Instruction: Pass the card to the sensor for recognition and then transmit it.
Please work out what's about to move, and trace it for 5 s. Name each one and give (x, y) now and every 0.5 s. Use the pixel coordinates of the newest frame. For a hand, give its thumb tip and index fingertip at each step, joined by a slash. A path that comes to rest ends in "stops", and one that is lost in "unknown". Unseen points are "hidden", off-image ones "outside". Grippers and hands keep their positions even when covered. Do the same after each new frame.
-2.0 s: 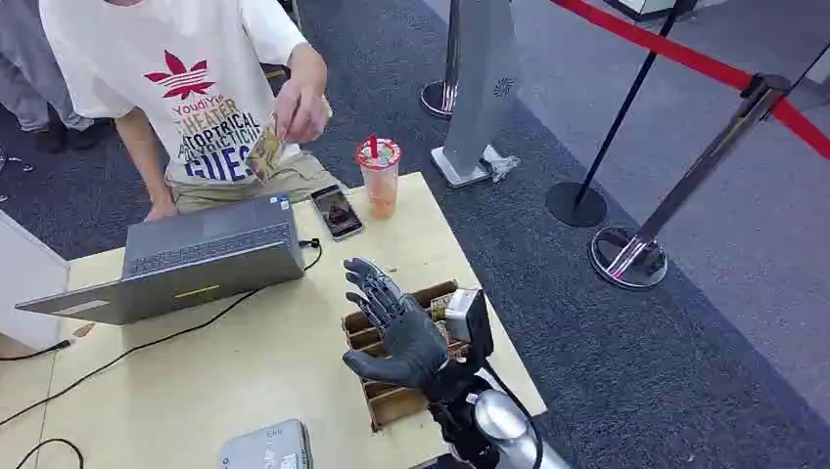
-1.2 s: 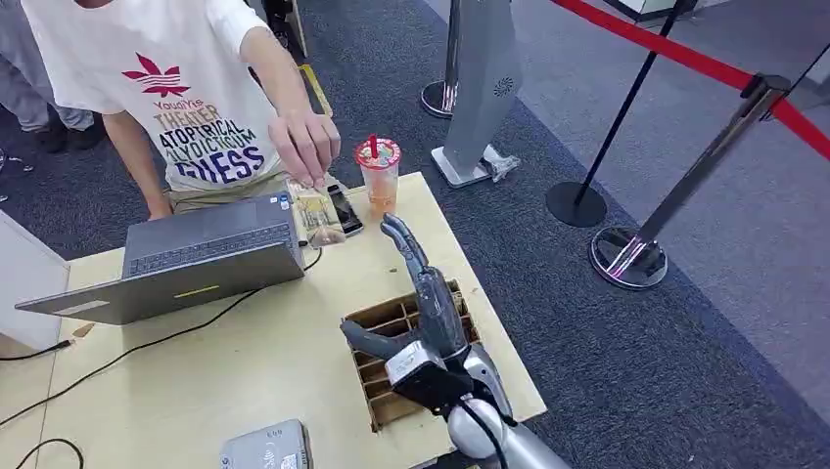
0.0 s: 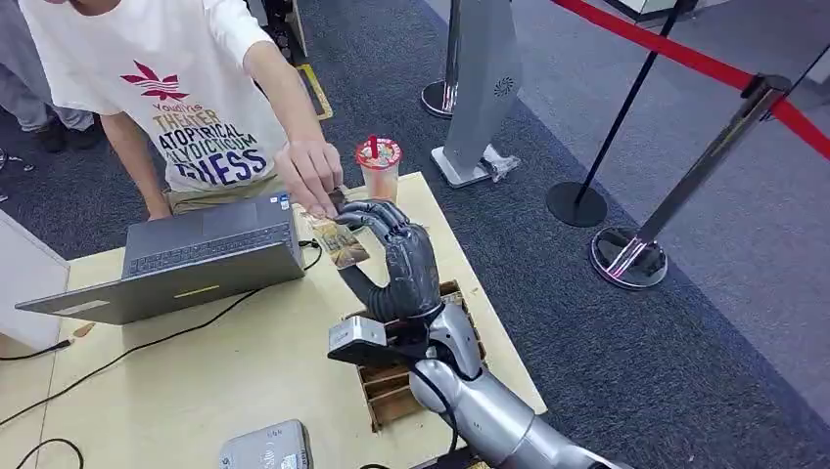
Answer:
yellow printed hotel card: (337, 240) (342, 238) (314, 273) (280, 319) (266, 363) (257, 385) (272, 407) (276, 415) (276, 414) (271, 415) (265, 440)
five-fingered robot hand: (341, 263)/(336, 219) (348, 241)/(346, 227) (322, 275)/(325, 255) (292, 315)/(292, 298) (275, 356)/(276, 332) (263, 378)/(262, 349) (276, 400)/(275, 377) (278, 409)/(281, 387) (279, 409)/(283, 386) (276, 414)/(277, 386) (270, 440)/(268, 408)
human hand on the right: (300, 202)/(320, 216) (305, 218)/(322, 234) (300, 205)/(318, 212) (297, 192)/(314, 194) (300, 189)/(315, 193) (307, 172)/(320, 178) (310, 158)/(332, 172) (311, 169)/(331, 176) (315, 170)/(337, 176) (317, 172)/(340, 180) (312, 188)/(329, 190)

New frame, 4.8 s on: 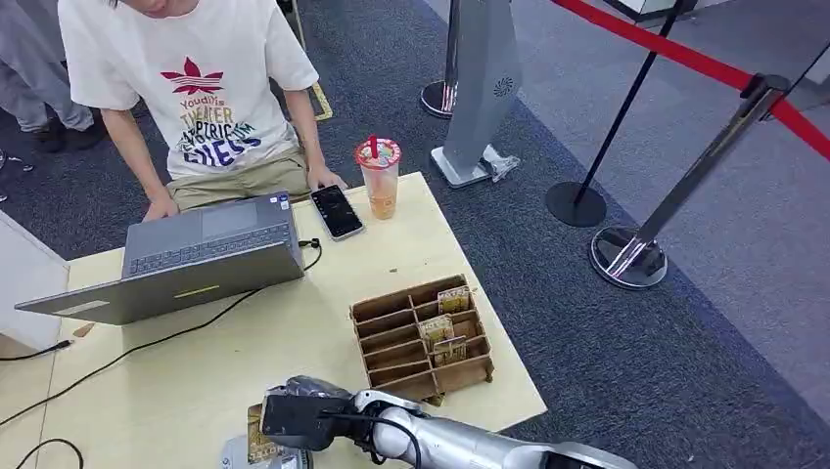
yellow printed hotel card: (266, 431) (263, 453) (261, 445) (258, 434) (259, 428) (267, 420) (267, 422) (266, 426) (254, 413) (243, 373) (257, 304)
five-fingered robot hand: (271, 431)/(270, 399) (267, 453)/(266, 421) (263, 443)/(262, 412) (261, 431)/(260, 399) (263, 429)/(260, 394) (268, 420)/(268, 389) (269, 420)/(269, 390) (269, 425)/(269, 393) (259, 412)/(258, 379) (251, 369)/(252, 340) (265, 303)/(270, 277)

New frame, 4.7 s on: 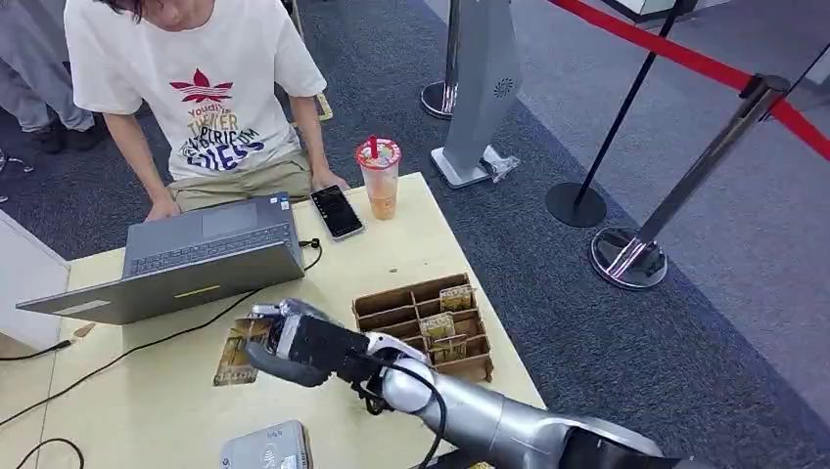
yellow printed hotel card: (241, 352) (268, 272) (294, 192) (307, 127) (268, 123) (240, 125) (258, 154) (281, 155) (331, 155) (368, 180) (378, 193)
plastic drink cup with red straw: (380, 179) (380, 179) (380, 179) (380, 179) (380, 179) (380, 179) (380, 179) (380, 179) (380, 179) (380, 179) (395, 187)
five-fingered robot hand: (249, 347)/(253, 320) (276, 273)/(281, 248) (304, 199)/(308, 176) (320, 149)/(326, 120) (294, 195)/(303, 132) (282, 235)/(295, 145) (329, 252)/(343, 162) (374, 281)/(386, 195) (388, 301)/(397, 222) (388, 325)/(390, 251) (392, 331)/(390, 270)
human hand on the right: (315, 189)/(332, 190) (312, 173)/(327, 184) (309, 157)/(322, 177) (301, 141)/(312, 166) (273, 127)/(283, 144) (254, 122)/(261, 131) (264, 148)/(271, 156) (278, 155)/(286, 161) (326, 147)/(336, 148) (354, 168)/(369, 173) (358, 179)/(376, 188)

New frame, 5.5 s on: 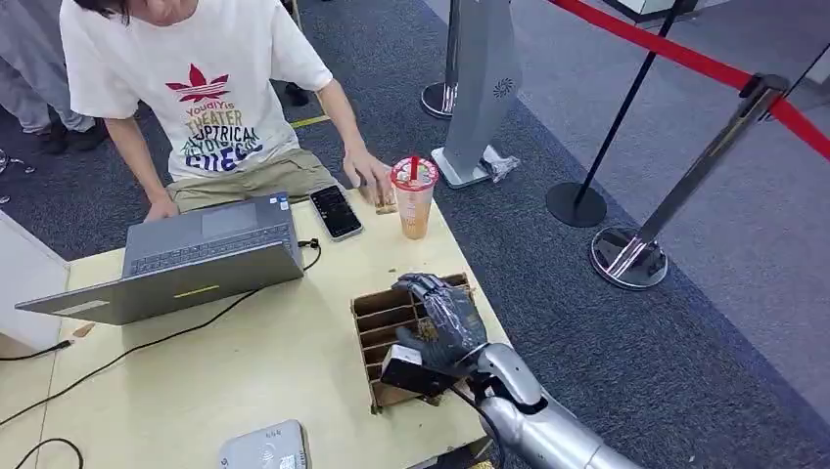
plastic drink cup with red straw: (414, 198) (413, 181) (305, 119) (99, 115) hidden hidden hidden hidden hidden hidden hidden
five-fingered robot hand: (398, 332)/(393, 286) (404, 326)/(399, 298) (406, 324)/(402, 296) (403, 319)/(397, 285) (390, 324)/(383, 288) (392, 334)/(381, 293) (394, 329)/(384, 291) (397, 324)/(387, 288) (399, 319)/(389, 286) (399, 319)/(396, 290) (403, 311)/(397, 302)
human hand on the left: (179, 214)/(163, 229) (179, 214)/(163, 229) (176, 172)/(163, 197) (101, 126)/(91, 141) outside outside outside outside (183, 212)/(167, 227) stops
human hand on the right: (358, 185)/(377, 198) (386, 180)/(411, 180) (306, 105)/(311, 120) (112, 95)/(89, 128) (250, 183)/(265, 193) (272, 183)/(281, 189) (302, 184)/(313, 192) (332, 186)/(345, 195) (362, 188)/(376, 198) (361, 188)/(375, 197) (349, 183)/(371, 190)

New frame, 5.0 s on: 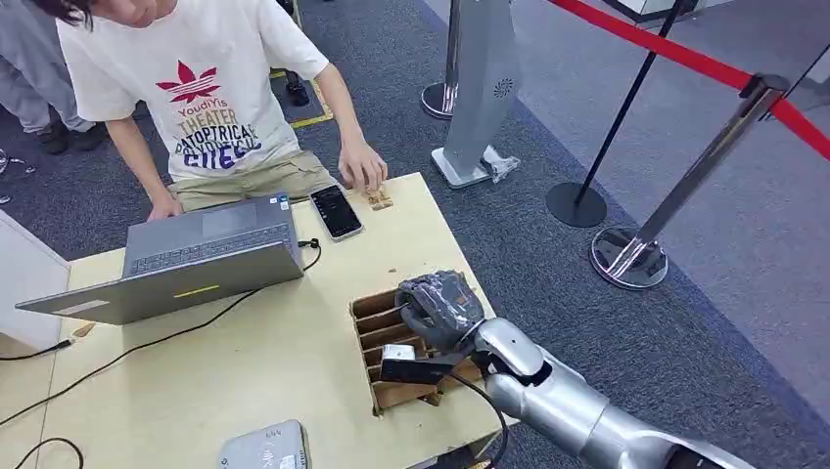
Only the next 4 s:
yellow printed hotel card: hidden hidden hidden (381, 281) (364, 239) (342, 186) (329, 158) (386, 196) (399, 205)
five-fingered robot hand: (403, 311)/(397, 302) (402, 310)/(396, 301) (397, 300)/(390, 292) (387, 263)/(376, 260) (379, 215)/(365, 217) (362, 175)/(354, 158) (345, 188)/(351, 122) (345, 203)/(376, 109) (359, 268)/(407, 175)
human hand on the left: (183, 212)/(167, 227) (183, 212)/(167, 227) (183, 212)/(167, 227) (183, 212)/(167, 227) (183, 212)/(167, 226) (192, 205)/(180, 218) (218, 188)/(210, 201) (217, 203)/(207, 224) (218, 203)/(202, 219)
human hand on the right: (349, 183)/(371, 190) (326, 184)/(340, 198) (338, 192)/(359, 207) (353, 204)/(375, 214) (319, 199)/(349, 212) (324, 187)/(348, 175) (318, 167)/(331, 161) (389, 187)/(398, 183) (393, 203)/(406, 197)

